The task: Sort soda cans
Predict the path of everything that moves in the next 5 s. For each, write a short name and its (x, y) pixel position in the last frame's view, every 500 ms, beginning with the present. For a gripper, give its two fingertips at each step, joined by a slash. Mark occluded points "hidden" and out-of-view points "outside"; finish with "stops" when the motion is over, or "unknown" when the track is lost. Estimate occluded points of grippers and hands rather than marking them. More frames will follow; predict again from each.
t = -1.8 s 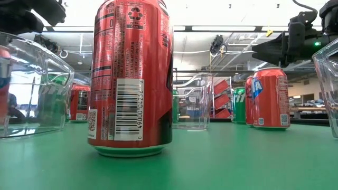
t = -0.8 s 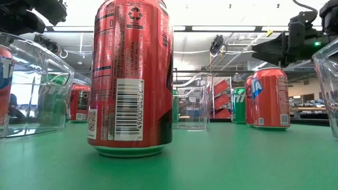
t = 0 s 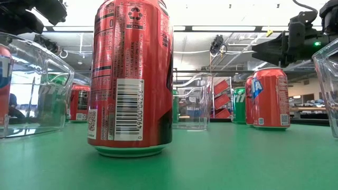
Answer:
red Fanta can: (0, 85) (1, 84) (2, 83) (19, 84) (18, 86) (3, 86) (0, 87) (0, 87) (0, 87) hidden hidden
robot's left gripper: outside outside outside (17, 56)/outside (7, 60)/outside (28, 51)/(8, 41) (38, 49)/(27, 42) (55, 65)/(55, 65) (20, 76)/(20, 76) outside outside
robot's right gripper: (251, 49)/(252, 56) (251, 49)/(252, 56) (251, 47)/(252, 54) (244, 41)/(243, 45) (239, 42)/(238, 46) stops

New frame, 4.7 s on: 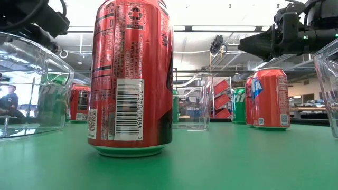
red Fanta can: hidden hidden hidden hidden hidden (3, 104) (15, 107) (22, 108) stops
clear plastic bin: (25, 88) (24, 88) (24, 88) (25, 88) (26, 89) (28, 90) (30, 92) stops
robot's left gripper: outside outside outside outside outside (28, 105)/(28, 105) (45, 68)/(45, 68) (50, 43)/(50, 43) (71, 33)/(71, 33) (102, 0)/(102, 0) (71, 35)/(71, 35)
robot's right gripper: (239, 42)/(238, 47) (239, 42)/(238, 47) (240, 39)/(238, 44) (240, 38)/(238, 43) (240, 38)/(238, 43) (239, 38)/(238, 42) (234, 42)/(233, 46) (219, 39)/(218, 43) (182, 38)/(181, 44) (161, 16)/(160, 30) (126, 3)/(129, 27)

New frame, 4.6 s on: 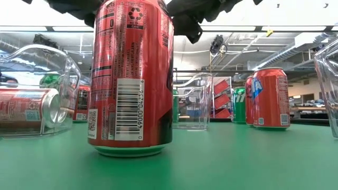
robot's left gripper: (100, 6)/(100, 6) (55, 44)/(55, 44) outside (13, 88)/outside (30, 85)/(4, 80) (26, 101)/outside (13, 92)/outside (7, 90)/outside outside outside (21, 84)/outside
robot's right gripper: (160, 14)/(158, 31) outside/(123, 21) outside/(120, 12) outside/(122, 14) outside/(123, 14) outside/(125, 15) outside/(125, 16) outside/(127, 18) stops

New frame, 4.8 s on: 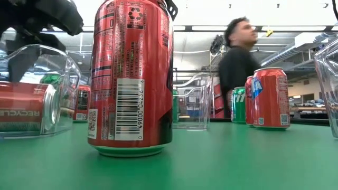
red Fanta can: (16, 108) (16, 109) (17, 109) (19, 109) (24, 110) (25, 110) (45, 109) (45, 109) (45, 109) (45, 109) (51, 106)
clear plastic bin: (32, 93) (32, 93) (32, 93) (32, 93) (32, 93) (32, 93) (42, 97) stops
clear plastic bin: (178, 104) (178, 104) (178, 104) (178, 104) (178, 104) (178, 104) (184, 104) (186, 104) stops
robot's left gripper: (14, 83)/outside (12, 92)/outside (11, 102)/outside (22, 82)/outside outside outside (8, 91)/(8, 91) (6, 74)/(6, 74) (4, 71)/(4, 71) outside (6, 98)/(6, 98)
robot's right gripper: outside/(127, 17) outside/(129, 20) outside/(130, 19) outside/(130, 21) outside/(131, 21) outside/(131, 20) (131, 12)/(131, 25) (121, 27)/(122, 35) (113, 48)/(113, 48) (112, 60)/(112, 60) (104, 65)/(104, 65)

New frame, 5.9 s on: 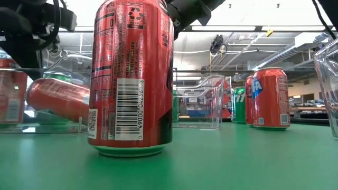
red Fanta can: (63, 101) (70, 98) (76, 96) (80, 94) stops
robot's left gripper: (47, 81)/(47, 81) (62, 74)/(62, 74) (94, 64)/(94, 64) (102, 42)/(102, 42) (95, 27)/(95, 27) (104, 0)/(104, 0) (103, 15)/(103, 15) (105, 8)/(105, 8) stops
robot's right gripper: (106, 67)/(106, 67) (106, 68)/(106, 68) (107, 70)/(107, 70) (108, 62)/(110, 64) (130, 43)/(133, 51) outside/(154, 19) outside/(142, 12) outside/(138, 33) (119, 7)/(136, 43) (118, 35)/(137, 63) (136, 47)/(149, 65)

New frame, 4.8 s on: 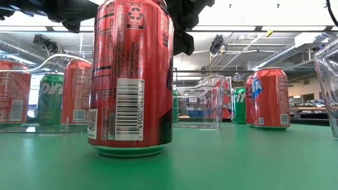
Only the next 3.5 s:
green Sprite can: hidden (175, 56) (276, 8) (320, 26) (276, 35) (295, 65) (313, 83) (321, 87)
clear plastic bin: (336, 89) (336, 89) (336, 89) (335, 90) (290, 86) (278, 85) (280, 85) (286, 85)
robot's right gripper: (130, 50)/(144, 68) (162, 18)/(172, 38) outside outside/(325, 1) outside/(234, 7) (273, 39)/(288, 48) (287, 59)/(305, 64) (297, 66)/(315, 67)

